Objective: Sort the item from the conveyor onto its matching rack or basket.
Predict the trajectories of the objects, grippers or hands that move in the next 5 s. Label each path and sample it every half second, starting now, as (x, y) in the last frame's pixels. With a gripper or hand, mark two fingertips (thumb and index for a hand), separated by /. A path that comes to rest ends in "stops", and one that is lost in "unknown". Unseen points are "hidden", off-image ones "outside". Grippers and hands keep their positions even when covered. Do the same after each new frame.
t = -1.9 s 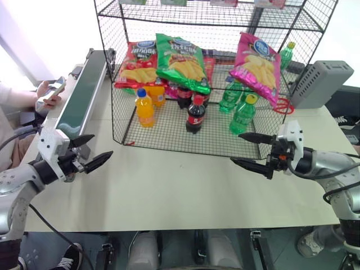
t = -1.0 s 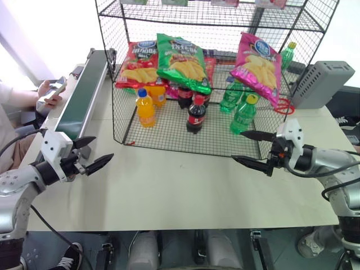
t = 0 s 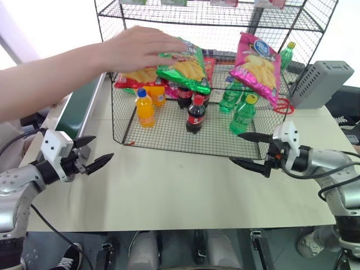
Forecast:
pink chip bag: (256, 67) (199, 65) (142, 63) (49, 52) (66, 56) (82, 59) (94, 64) (89, 74) (80, 90) (71, 113) (60, 137)
left gripper: (96, 136)/(114, 153) (97, 136)/(116, 152) (99, 135)/(117, 151) (101, 134)/(120, 151) (99, 136)/(118, 152) (98, 138)/(115, 153) (94, 140)/(112, 153) (85, 137)/(105, 153) (68, 146)/(90, 165) (41, 155)/(62, 176) (30, 159)/(50, 181)
right gripper: (237, 136)/(229, 159) (237, 135)/(229, 159) (236, 135)/(228, 159) (235, 135)/(228, 159) (233, 135)/(227, 158) (231, 135)/(225, 158) (229, 134)/(223, 159) (216, 132)/(210, 156) (197, 135)/(194, 160) (185, 141)/(184, 167) (180, 143)/(180, 170)
hand on the right: (176, 61)/(188, 49) (140, 47)/(154, 38) (105, 34)/(120, 28) (25, 12)/(44, 10) (55, 32)/(69, 27) (85, 51)/(94, 44) (109, 67)/(114, 58) (98, 61)/(106, 59) outside outside outside

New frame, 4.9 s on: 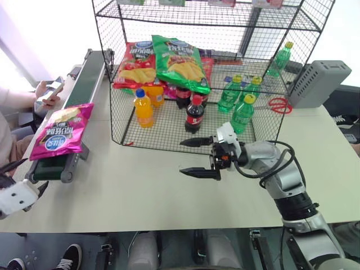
pink chip bag: (62, 132) (52, 158) (52, 151) (68, 150) (118, 145) (148, 140) (157, 137) (163, 134) (205, 116) (252, 80) (254, 69)
left gripper: (28, 159)/(49, 181) (37, 158)/(56, 183) (37, 160)/(46, 170) (63, 159)/(68, 162) (112, 152)/(117, 155) (138, 147)/(143, 150) (145, 143)/(150, 146) (148, 140)/(153, 142) (143, 137)/(146, 143) (144, 127)/(149, 137) (150, 120)/(160, 135)
right gripper: (179, 143)/(179, 170) (182, 142)/(182, 169) (183, 141)/(182, 168) (186, 140)/(185, 165) (194, 145)/(197, 164) (197, 152)/(202, 166) (195, 156)/(196, 168) (194, 160)/(192, 167) (223, 146)/(221, 148) (259, 112)/(257, 115) (271, 85)/(269, 88)

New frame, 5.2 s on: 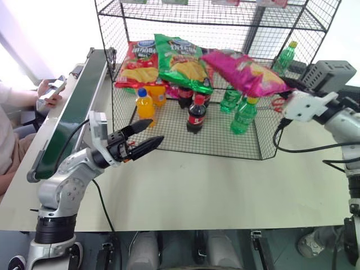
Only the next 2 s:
pink chip bag: (245, 74) (240, 62) (238, 63) (236, 63) (234, 63)
left gripper: (153, 120)/(164, 136) (156, 116)/(168, 135) (153, 120)/(167, 138) (135, 124)/(150, 141) (116, 129)/(133, 143)
right gripper: (271, 78)/(270, 80) (266, 63)/(262, 68) (268, 62)/(255, 75) (254, 91)/(245, 107) (240, 119)/(235, 139)

